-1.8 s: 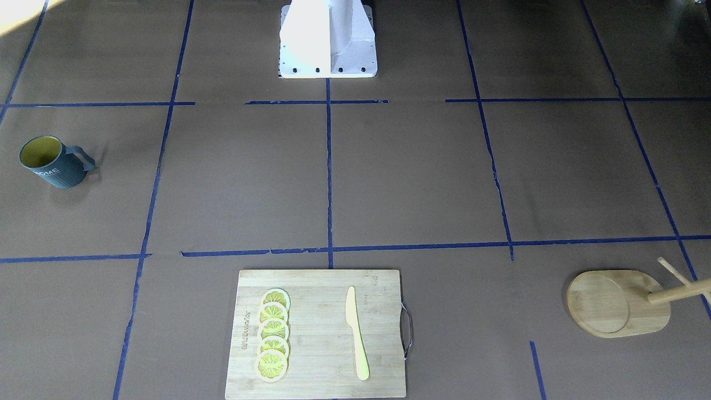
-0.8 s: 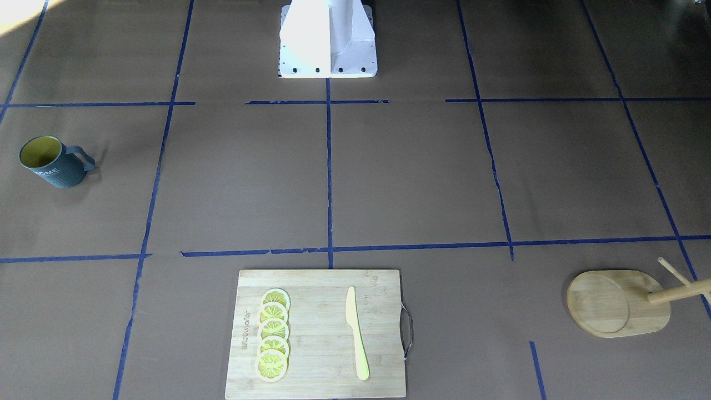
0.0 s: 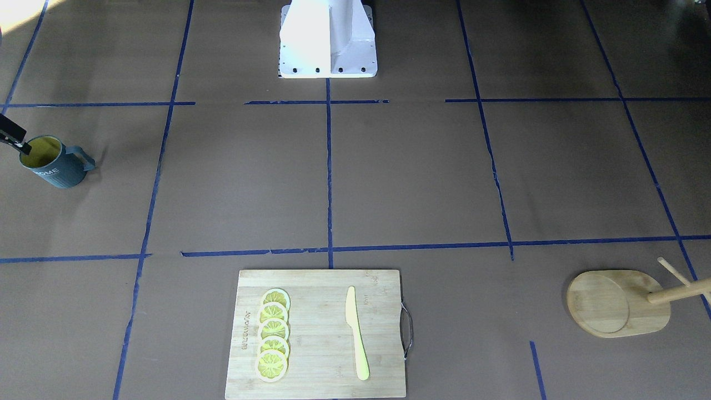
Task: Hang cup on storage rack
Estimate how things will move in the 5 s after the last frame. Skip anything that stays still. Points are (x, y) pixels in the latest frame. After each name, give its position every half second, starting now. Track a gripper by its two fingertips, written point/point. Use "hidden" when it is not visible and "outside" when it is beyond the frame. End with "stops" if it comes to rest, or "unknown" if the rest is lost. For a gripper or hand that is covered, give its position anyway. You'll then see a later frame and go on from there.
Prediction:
blue mug with yellow interior: (57, 162) (57, 162) (57, 162) (61, 160) (65, 158) (96, 157) (176, 159) (259, 156) (291, 160) (324, 164) (331, 164)
robot's right gripper: (29, 152)/outside (40, 149)/(1, 149) (59, 155)/(26, 150) (56, 155)/(35, 151) (50, 155)/(48, 154) (75, 153)/(74, 153) (153, 160)/(151, 160) (259, 153)/(257, 153) (311, 159)/(309, 159) (321, 160)/(311, 158) (332, 160)/(295, 154)

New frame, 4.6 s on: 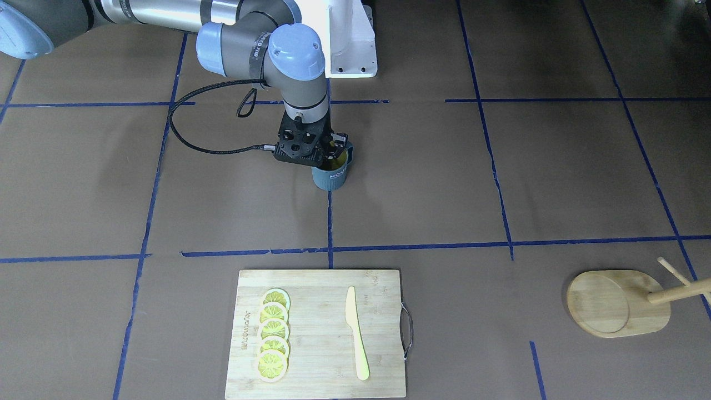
robot's left gripper: outside outside outside outside outside/(710, 158) (623, 194)/(586, 166) (492, 193)/(463, 163) (395, 161)/(372, 135) (362, 152)/(340, 127) (355, 158)/(334, 134) (352, 163)/(330, 141)
robot's right gripper: (326, 160)/(310, 157) (326, 161)/(285, 154) (248, 192)/(200, 187) (98, 211)/(44, 216) outside outside stops

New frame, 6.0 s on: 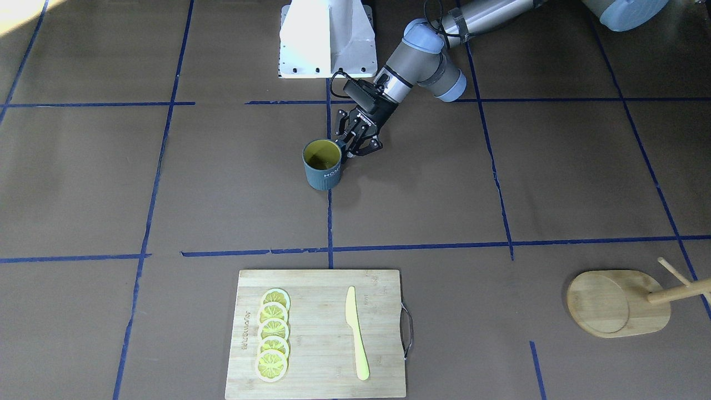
blue mug with yellow interior: (323, 164) (329, 166) (356, 180) (425, 217) (501, 252) (589, 284) (677, 317) (691, 312) (694, 301) stops
robot's left gripper: (340, 163)/(335, 158) (336, 161)/(330, 155) (340, 161)/(334, 156) (376, 187)/(374, 184) (496, 231)/(506, 232) (637, 271)/(654, 273) (682, 292)/(699, 295) (689, 285)/(705, 288) (693, 273)/(709, 276) stops

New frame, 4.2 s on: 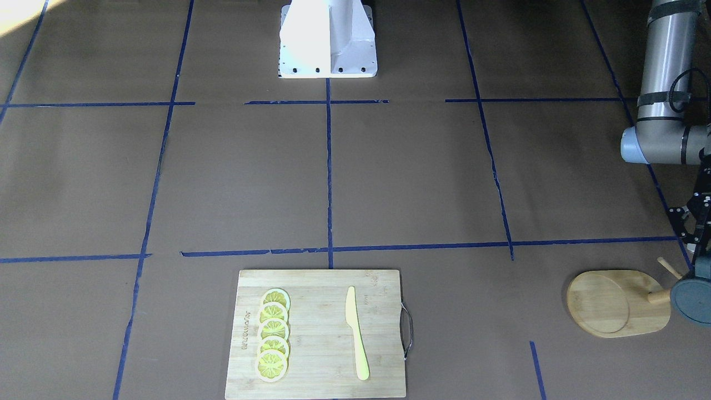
robot's left gripper: (694, 271)/(710, 273) (695, 271)/(710, 274) (691, 269)/outside (674, 255)/outside (680, 224)/outside (649, 187)/(690, 172) (648, 187)/(635, 165) (691, 202)/(651, 183) outside outside outside

